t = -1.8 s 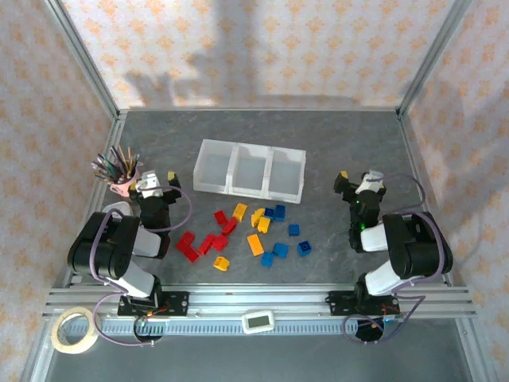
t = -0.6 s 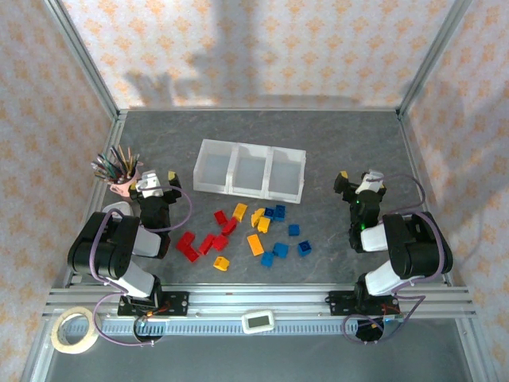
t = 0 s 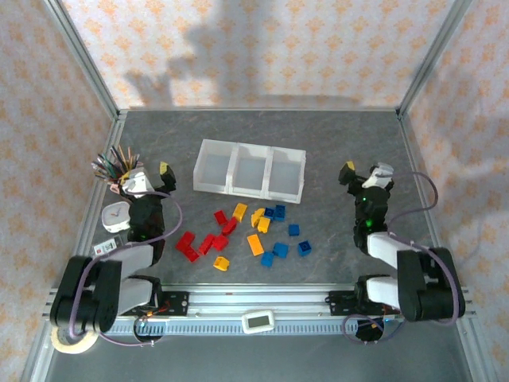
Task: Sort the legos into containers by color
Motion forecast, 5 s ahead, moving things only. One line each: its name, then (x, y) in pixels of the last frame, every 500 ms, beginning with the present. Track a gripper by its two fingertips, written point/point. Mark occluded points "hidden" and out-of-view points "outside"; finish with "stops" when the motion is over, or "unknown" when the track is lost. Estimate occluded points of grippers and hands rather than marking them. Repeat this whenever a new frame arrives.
red lego brick: (220, 217) (220, 217) (220, 217) hidden hidden hidden hidden hidden hidden hidden (221, 168)
robot's left gripper: (131, 173)/(160, 164) (129, 177)/(153, 162) (172, 187)/(194, 175) (207, 209)/(229, 203) (208, 214)/(227, 210) (206, 215)/(223, 212) (209, 217)/(220, 215) (208, 211)/(216, 209) (202, 166)/(209, 164) (203, 159)/(214, 157) (200, 157)/(216, 154)
robot's right gripper: (352, 163)/(379, 172) (354, 161)/(375, 176) (323, 176)/(346, 187) (285, 199)/(309, 202) (267, 203)/(292, 203) (266, 205)/(291, 205) (265, 205)/(291, 205) (262, 198)/(288, 199) (261, 183)/(287, 186) stops

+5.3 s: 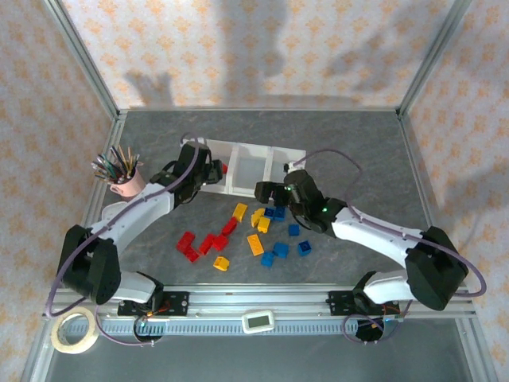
red lego brick: (229, 226) (229, 226) hidden hidden hidden hidden hidden (212, 173) stops
robot's left gripper: (199, 168)/(216, 166) (219, 207)/(236, 209) (223, 222)/(237, 225) (226, 224)/(233, 225) (224, 213)/(229, 214) (210, 173)/(216, 173) (207, 156)/(212, 156) (206, 162)/(216, 161) (198, 149)/(210, 147) (209, 189)/(222, 189) (218, 222)/(232, 224)
robot's right gripper: (260, 186)/(285, 188) (269, 211)/(292, 213) (267, 212)/(289, 213) (267, 212)/(289, 214) (264, 204)/(286, 206) (255, 185)/(279, 188) (257, 181)/(281, 184) (258, 179)/(283, 182) (255, 178)/(280, 179) (254, 210)/(278, 208) (253, 222)/(276, 220)

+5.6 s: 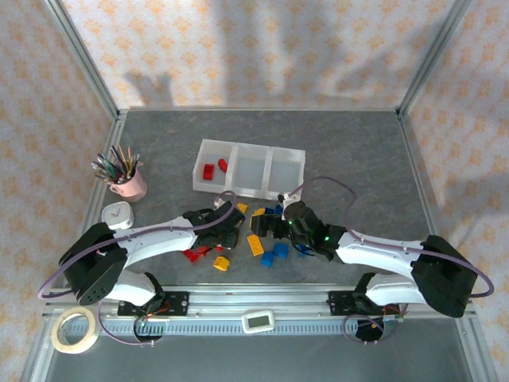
square red lego brick: (220, 244) hidden hidden hidden hidden hidden (215, 158) stops
robot's left gripper: (219, 233)/(233, 236) (217, 236)/(230, 239) (217, 237)/(226, 239) (216, 219)/(226, 220) (196, 157)/(206, 155) (203, 152)/(216, 149) (199, 151)/(214, 148) (197, 191)/(213, 189) (206, 230)/(222, 230) (203, 242)/(219, 242) (203, 245)/(218, 245)
robot's right gripper: (254, 220)/(277, 217) (254, 219)/(278, 217) (255, 218)/(278, 216) (257, 209)/(281, 209) (254, 187)/(278, 189) (253, 184)/(277, 185) (251, 186)/(276, 185) (242, 218)/(266, 211) (245, 232)/(267, 224) stops

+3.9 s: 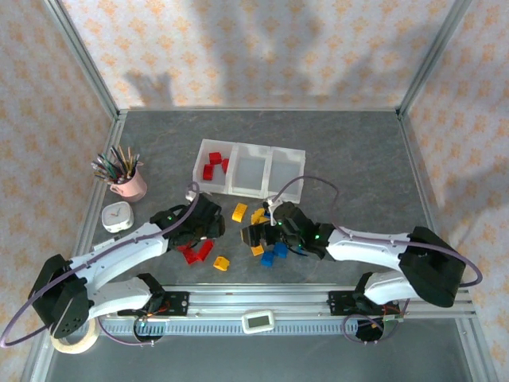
long red lego brick: (205, 250) (206, 252) (206, 255) (208, 253) (209, 250) (212, 221) (215, 191) (217, 174) stops
robot's left gripper: (203, 225)/(219, 224) (204, 241)/(220, 241) (202, 245)/(218, 245) (204, 247)/(216, 248) (205, 239)/(214, 239) (202, 175)/(212, 174) (204, 156)/(214, 155) (205, 152)/(219, 151) (191, 181)/(207, 178) (178, 219)/(198, 212) (177, 240)/(201, 231)
robot's right gripper: (245, 231)/(267, 223) (245, 233)/(267, 225) (245, 232)/(267, 224) (245, 232)/(268, 224) (248, 224)/(271, 218) (255, 199)/(279, 197) (256, 194)/(280, 194) (253, 193)/(278, 191) (238, 214)/(261, 206) (234, 229)/(256, 220) (234, 228)/(256, 220)

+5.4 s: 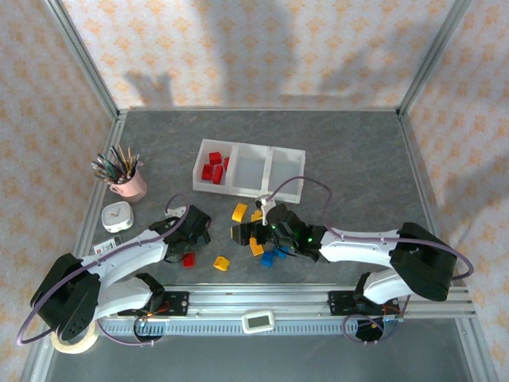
long red lego brick: hidden hidden (194, 243) hidden hidden hidden (224, 158) stops
robot's left gripper: (181, 242)/(201, 235) (187, 240)/(196, 237) (192, 226)/(199, 223) (204, 170)/(211, 168) (207, 152)/(218, 149) (199, 150)/(215, 146) (187, 201)/(206, 198) (183, 243)/(204, 238) (180, 257)/(200, 251) (186, 263)/(205, 256) (187, 263)/(204, 256)
robot's right gripper: (234, 228)/(256, 221) (234, 228)/(256, 221) (240, 217)/(262, 212) (256, 192)/(280, 192) (259, 189)/(283, 190) (255, 189)/(279, 187) (239, 217)/(262, 209) (233, 237)/(256, 226) stops

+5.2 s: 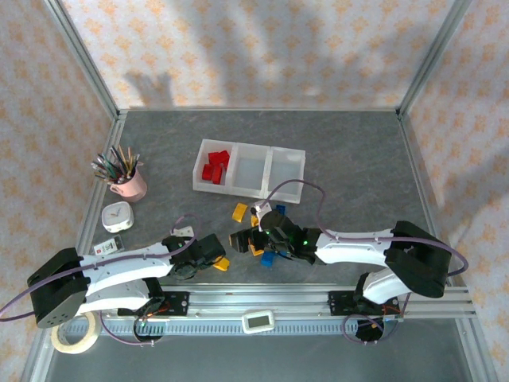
yellow lego brick: (221, 263) (221, 263) (221, 263) (221, 263) (221, 263) (221, 263) (221, 263) (221, 263) hidden hidden (240, 190)
robot's left gripper: (188, 262)/(203, 257) (195, 259)/(203, 256) (201, 227)/(209, 224) (201, 158)/(208, 155) (199, 150)/(216, 146) (184, 171)/(207, 164) (177, 209)/(203, 198) (175, 217)/(199, 204) (173, 217)/(197, 203) (173, 215)/(197, 201) (182, 190)/(207, 177)
robot's right gripper: (233, 235)/(256, 226) (233, 235)/(256, 226) (242, 218)/(266, 213) (257, 192)/(282, 192) (258, 191)/(284, 189) (234, 216)/(260, 205) (222, 258)/(240, 240) (220, 268)/(234, 250) (221, 263)/(228, 253) (222, 235)/(228, 229) (245, 173)/(254, 171)

